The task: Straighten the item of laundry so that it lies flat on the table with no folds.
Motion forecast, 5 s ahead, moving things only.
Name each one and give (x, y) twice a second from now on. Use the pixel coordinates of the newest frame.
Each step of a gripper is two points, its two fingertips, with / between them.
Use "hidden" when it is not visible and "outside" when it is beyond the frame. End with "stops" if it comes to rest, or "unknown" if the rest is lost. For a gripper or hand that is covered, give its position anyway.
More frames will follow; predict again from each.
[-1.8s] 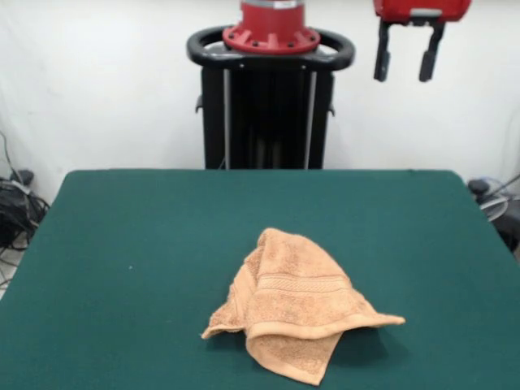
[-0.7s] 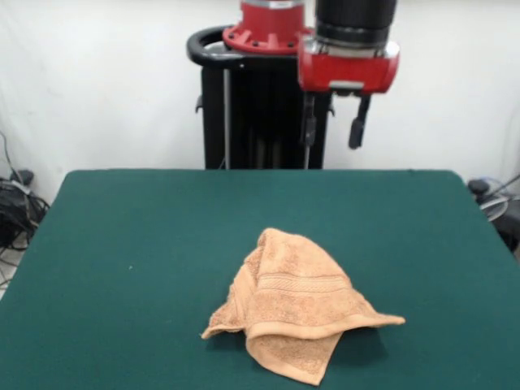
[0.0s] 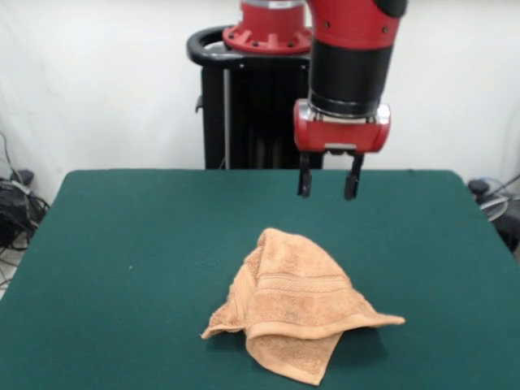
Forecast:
gripper: (348, 195)/(315, 194) (372, 216)/(337, 216) (392, 218)/(354, 218) (392, 250)/(353, 250) (391, 274)/(354, 274) (400, 295)/(364, 295) (401, 316)/(364, 316) (399, 324)/(363, 324) (402, 315)/(367, 313) (429, 258)/(397, 251) (430, 244)/(400, 234)

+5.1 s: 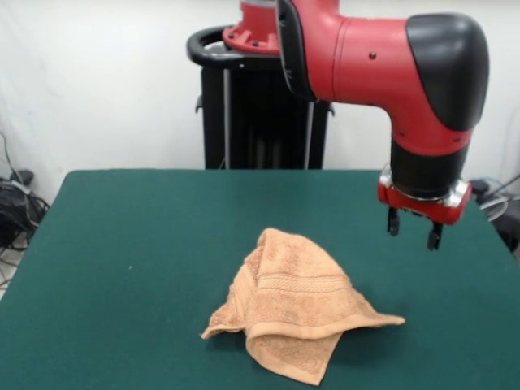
gripper: (432, 244)/(402, 234) (459, 229)/(427, 218) (497, 180)/(467, 166) (460, 152)/(435, 137) (367, 164)/(346, 147) (306, 191)/(285, 174) (340, 174)/(314, 158) (381, 170)/(352, 156) (417, 204)/(384, 192) (421, 253)/(388, 241) (397, 266)/(368, 254)

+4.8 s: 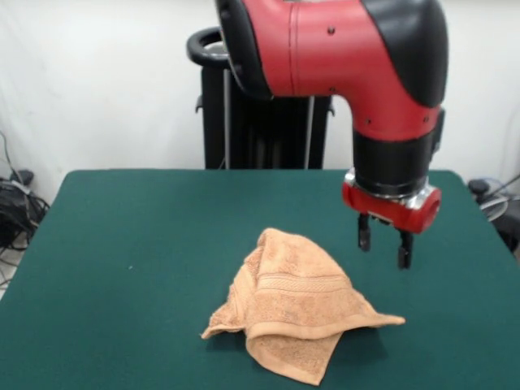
gripper: (405, 262)/(375, 249) (387, 278)/(358, 266) (388, 281)/(358, 269) (405, 273)/(373, 262) (397, 270)/(364, 259) (367, 279)/(336, 268) (361, 292)/(332, 282) (361, 292)/(332, 282) (366, 317)/(334, 305) (381, 358)/(345, 342) (394, 354)/(357, 337)

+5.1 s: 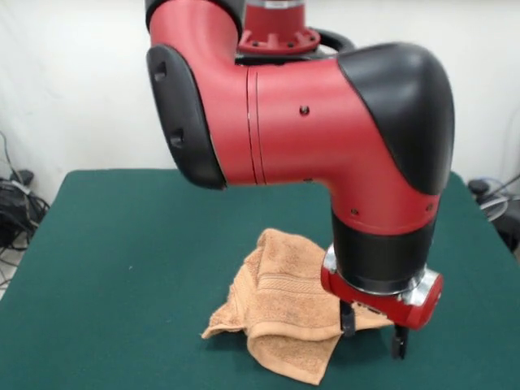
gripper: (395, 353)/(357, 336) (407, 326)/(367, 311) (406, 308)/(369, 294) (401, 316)/(366, 303) (402, 320)/(366, 306) (402, 318)/(367, 305) (406, 327)/(370, 314) (406, 320)/(372, 309) (406, 313)/(374, 303) stops

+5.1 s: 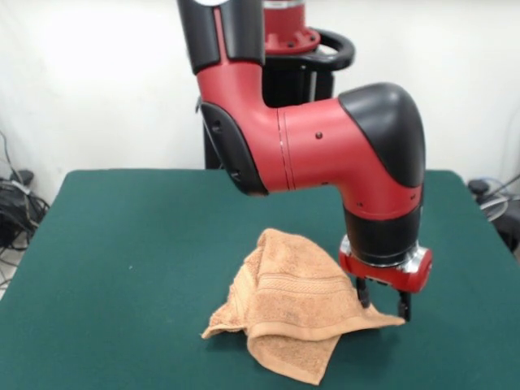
gripper: (405, 317)/(374, 307) (405, 317)/(375, 308) (405, 325)/(375, 315) (411, 350)/(379, 339) (415, 359)/(381, 347) (414, 365)/(380, 352) (396, 367)/(396, 367) (396, 367)/(396, 367) (410, 372)/(374, 358) (396, 369)/(361, 353) (392, 368)/(356, 353)

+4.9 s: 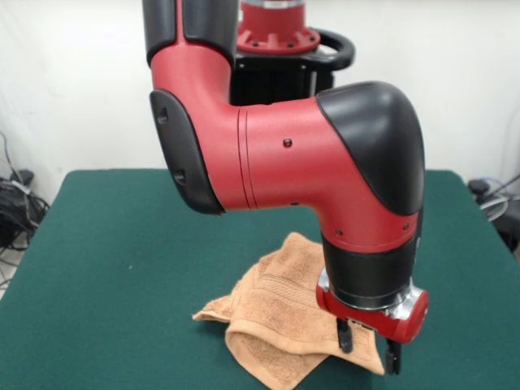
gripper: (391, 369)/(356, 353) (390, 361)/(355, 346) (393, 298)/(356, 298) (390, 272)/(362, 296) (394, 268)/(372, 296) (374, 270)/(353, 297) (352, 266)/(330, 291) (355, 268)/(333, 294) (350, 262)/(327, 290) (360, 281)/(333, 311) (381, 246)/(359, 280)

